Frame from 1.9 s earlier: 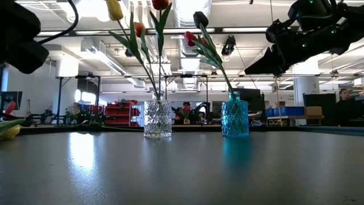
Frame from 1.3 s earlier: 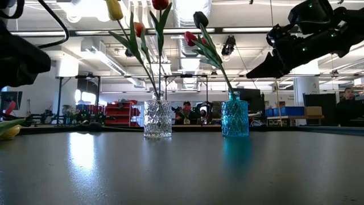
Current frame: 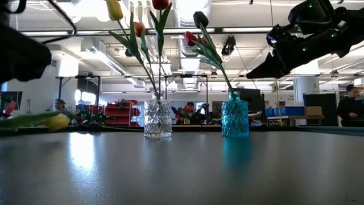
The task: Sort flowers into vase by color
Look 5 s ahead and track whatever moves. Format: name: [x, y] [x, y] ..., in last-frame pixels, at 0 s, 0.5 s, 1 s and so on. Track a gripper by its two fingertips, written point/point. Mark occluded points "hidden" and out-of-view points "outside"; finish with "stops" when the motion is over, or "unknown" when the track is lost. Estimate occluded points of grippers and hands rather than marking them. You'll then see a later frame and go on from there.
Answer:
yellow tulip: [33, 122] [69, 40] [80, 35] [83, 37] [97, 33] [121, 32] [147, 36] [157, 40] stops
left gripper: outside [55, 47]/[57, 45] [94, 6]/[96, 5] [94, 16]/[96, 14] [106, 15]/[107, 13] [123, 6]/[125, 5] [147, 1]/[148, 0] [158, 4]/[159, 3] [158, 12]/[159, 10] [157, 22]/[157, 20] [155, 32]/[156, 29]

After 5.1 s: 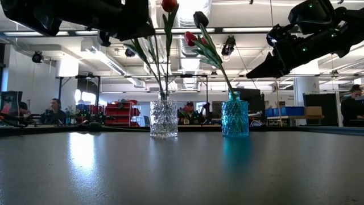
yellow tulip: [155, 40] [157, 39] [156, 39] [159, 38] [165, 37] [171, 37] [177, 37] stops
left gripper: [155, 34]/[155, 31] [158, 41]/[159, 39] [157, 49]/[158, 47] [159, 53]/[162, 50] [156, 56]/[160, 52] [148, 59]/[153, 54] [140, 61]/[146, 55] [126, 78]/[132, 73] [111, 98]/[115, 95] [111, 102]/[118, 98] [115, 117]/[125, 111]

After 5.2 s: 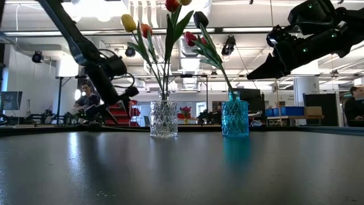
black tulip: [108, 128] [108, 128] [108, 128] [110, 128] [121, 128] [121, 128] [121, 128] [121, 128] [121, 128] [125, 128] [127, 116]
left gripper: [118, 124]/[128, 117] [121, 129]/[133, 123] [120, 128]/[130, 125] [119, 128]/[127, 126] [123, 128]/[125, 126] [121, 119]/[123, 118] [127, 118]/[130, 117] [126, 125]/[133, 121] [125, 128]/[135, 123] [124, 128]/[129, 126] [126, 115]/[129, 114]

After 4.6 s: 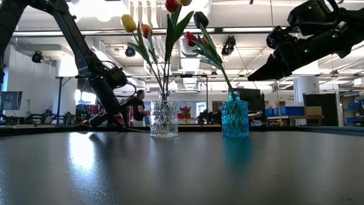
black tulip: [126, 129] [127, 113] [129, 87] [126, 54] [114, 38] [105, 38] [111, 40] [154, 40] [179, 40] stops
left gripper: [123, 128]/[127, 127] [127, 111]/[129, 110] [131, 85]/[133, 83] [129, 55]/[131, 52] [118, 33]/[120, 31] [110, 12]/[111, 10] outside outside outside outside outside
right gripper: [248, 80]/[247, 77] [248, 80]/[247, 77] [247, 78]/[247, 76] [246, 71]/[245, 68] [245, 56]/[244, 53] [244, 29]/[244, 26] [234, 0]/[234, 0] outside outside outside outside

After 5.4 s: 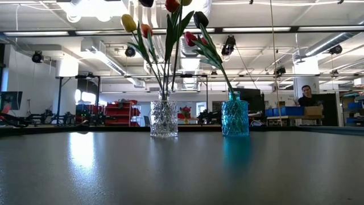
black tulip: [178, 41] [213, 39] [232, 40] [237, 44] [234, 46] [228, 44] [221, 43] stops
left gripper: outside outside outside [144, 2]/[144, 1] [132, 8]/[133, 5] [131, 21]/[131, 16] [129, 34]/[129, 27] [120, 52]/[120, 47] [107, 63]/[106, 59] [102, 63]/[101, 59] [100, 62]/[98, 58]
right gripper: outside outside outside outside [233, 12]/[232, 9] [237, 29]/[235, 26] [240, 46]/[237, 43] [250, 61]/[248, 58] [263, 66]/[261, 63] [272, 63]/[271, 59] [280, 57]/[279, 54]

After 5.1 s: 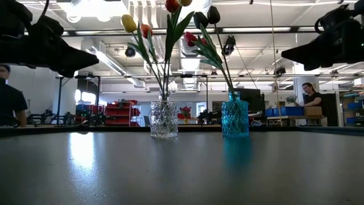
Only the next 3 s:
left gripper: [99, 62]/[98, 58] [100, 65]/[99, 61] [101, 72]/[100, 68] [102, 76]/[101, 72] [102, 77]/[101, 74] stops
right gripper: [282, 56]/[281, 53] [277, 68]/[276, 64] [276, 73]/[275, 69] stops

